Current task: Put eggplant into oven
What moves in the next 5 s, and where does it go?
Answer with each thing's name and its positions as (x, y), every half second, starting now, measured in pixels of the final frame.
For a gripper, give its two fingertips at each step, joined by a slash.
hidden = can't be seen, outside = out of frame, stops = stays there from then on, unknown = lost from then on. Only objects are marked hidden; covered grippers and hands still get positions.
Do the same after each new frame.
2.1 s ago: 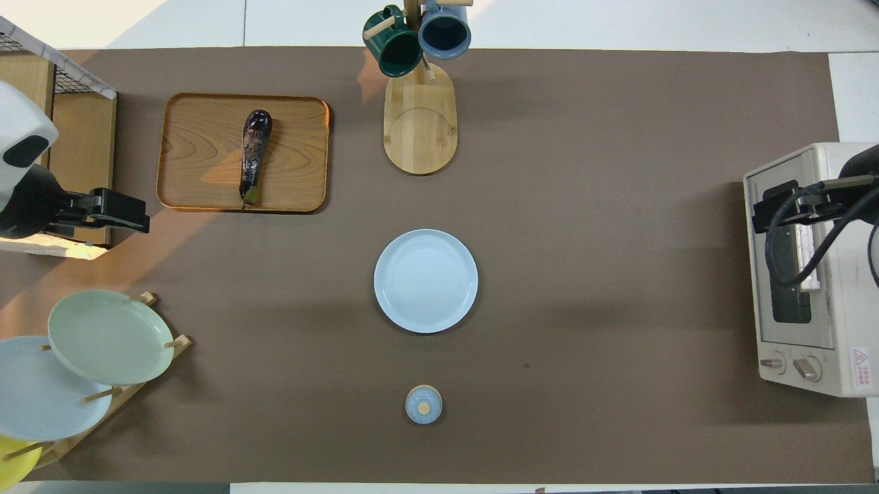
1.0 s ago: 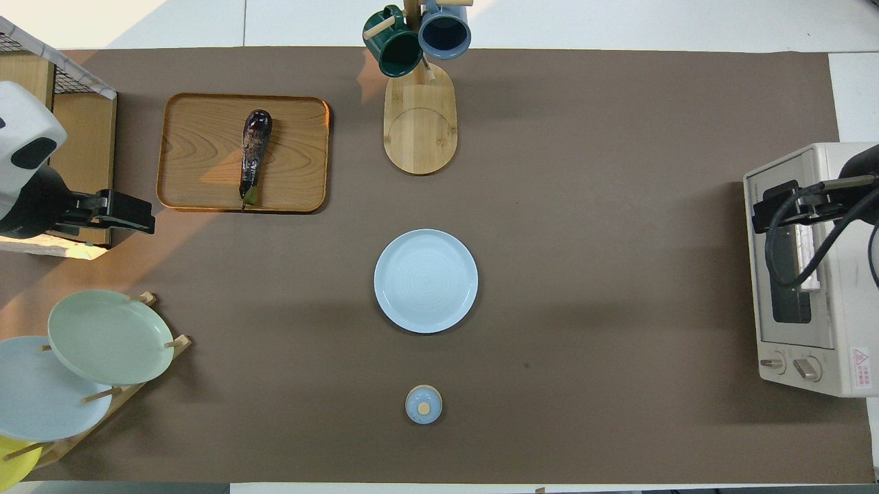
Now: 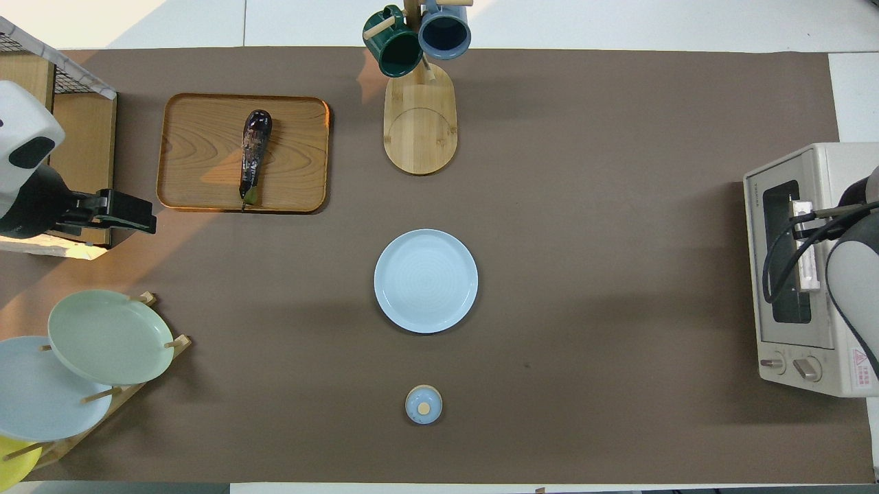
toaster oven door with glass window: (790, 250) (790, 250) (788, 250) (767, 251) (728, 255) (716, 257) stops
robot's left gripper: (147, 222)/(76, 225) (148, 222)/(77, 224) (147, 220)/(76, 222) (143, 219)/(72, 221) (147, 220)/(75, 220) (147, 220)/(76, 220) (145, 220)/(74, 221) (144, 220)/(73, 221) (143, 220)/(72, 221) (143, 220)/(72, 221) (171, 195)/(105, 198)
robot's right gripper: (812, 235)/(811, 235) (822, 247)/(822, 247) (814, 252)/(813, 252) (768, 253)/(768, 253) (680, 252)/(679, 252) (667, 254)/(666, 254) (641, 257)/(641, 257) (598, 251)/(596, 251) (664, 247)/(627, 245) (743, 242)/(668, 237) (770, 234)/(695, 231)

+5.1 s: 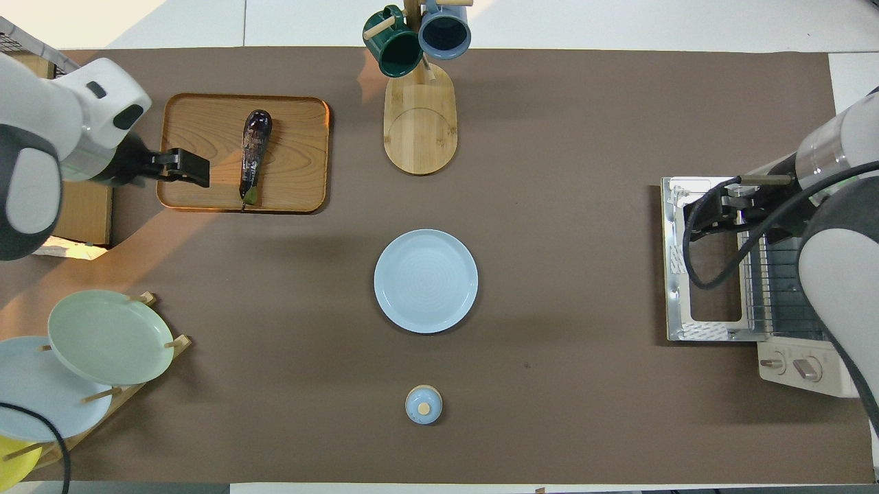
dark purple eggplant: (255, 158) (255, 158) (255, 158) (251, 157) (296, 194) (355, 241) (414, 289) (424, 297) stops
robot's left gripper: (201, 178)/(141, 179) (258, 154)/(212, 146) (263, 152)/(224, 142) (257, 154)/(238, 149) (262, 148)/(245, 145) (326, 195)/(305, 195) (422, 278)/(403, 280) (432, 287)/(414, 290) (433, 271)/(392, 278) (314, 193)/(258, 204) (208, 211)/(141, 217)
robot's right gripper: (768, 234)/(693, 232) (765, 234)/(690, 232) (758, 235)/(683, 234) (757, 235)/(682, 234) (757, 235)/(682, 234) (757, 235)/(682, 234) (757, 235)/(682, 234) (757, 235)/(682, 234) (757, 235)/(682, 234) (699, 222)/(628, 225) (479, 248)/(415, 250)

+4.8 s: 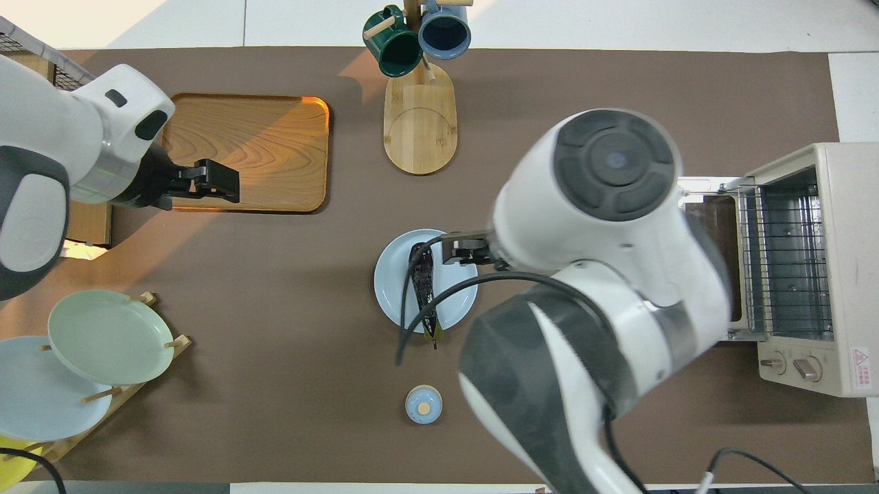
dark purple eggplant: (424, 291) hidden (424, 291) (424, 291) (426, 292) (450, 285) (522, 222) hidden (783, 225) (786, 232) hidden
light blue plate: (426, 280) (426, 280) (426, 280) (426, 280) (427, 281) (448, 280) (539, 224) (707, 230) (773, 229) (773, 237) hidden
robot's left gripper: (231, 193)/(168, 201) (203, 229)/(135, 234) (192, 242)/(121, 247) (181, 236)/(109, 241) stops
robot's right gripper: (535, 254)/(468, 257) (404, 257)/(349, 259) (394, 268)/(346, 271) (384, 297)/(360, 300) (385, 301)/(375, 303) (399, 292)/(398, 293) (488, 238)/(486, 238) (650, 250)/(649, 251) (734, 253)/(732, 253) (732, 261)/(728, 263) (721, 245)/(690, 260)

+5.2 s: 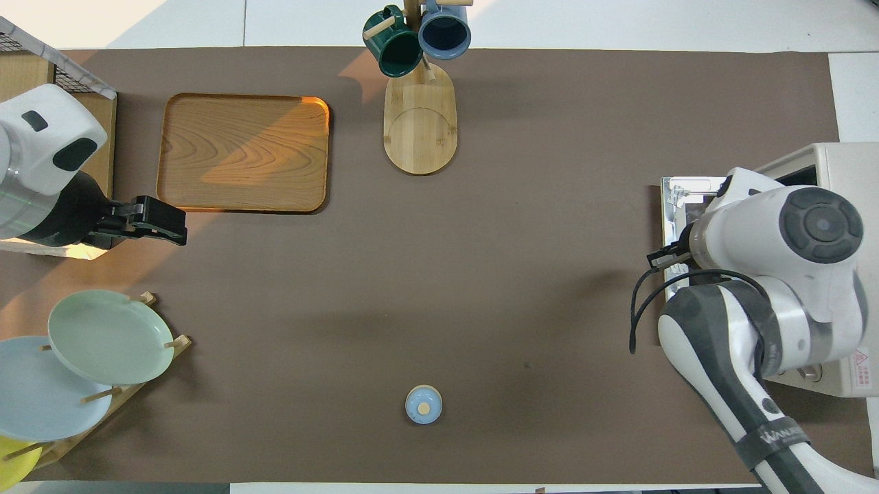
light blue plate: hidden (777, 242) (777, 242) (777, 242) hidden hidden hidden (827, 242) stops
toaster oven door with glass window: (711, 258) (712, 258) (713, 257) (717, 256) (760, 252) (790, 250) stops
robot's right gripper: (678, 248)/(667, 252) (645, 257)/(645, 257) (656, 256)/(656, 256) (662, 255)/(662, 255) (727, 240)/(726, 241) (802, 239)/(800, 240) (802, 228)/(756, 250) (841, 219)/(768, 231) (820, 215)/(748, 228) (829, 209)/(757, 221) (856, 209)/(781, 218)

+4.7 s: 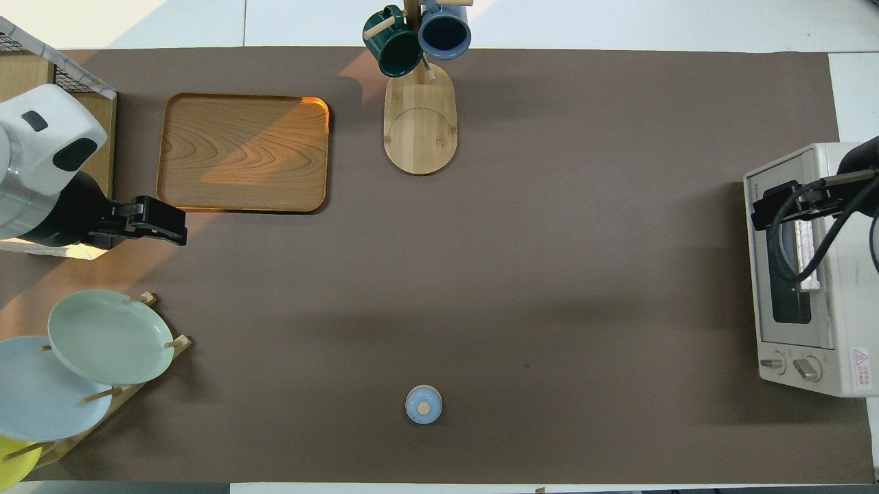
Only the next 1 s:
robot's right gripper: (833, 208)/(760, 221) (863, 209)/(788, 218) (851, 209)/(777, 218)

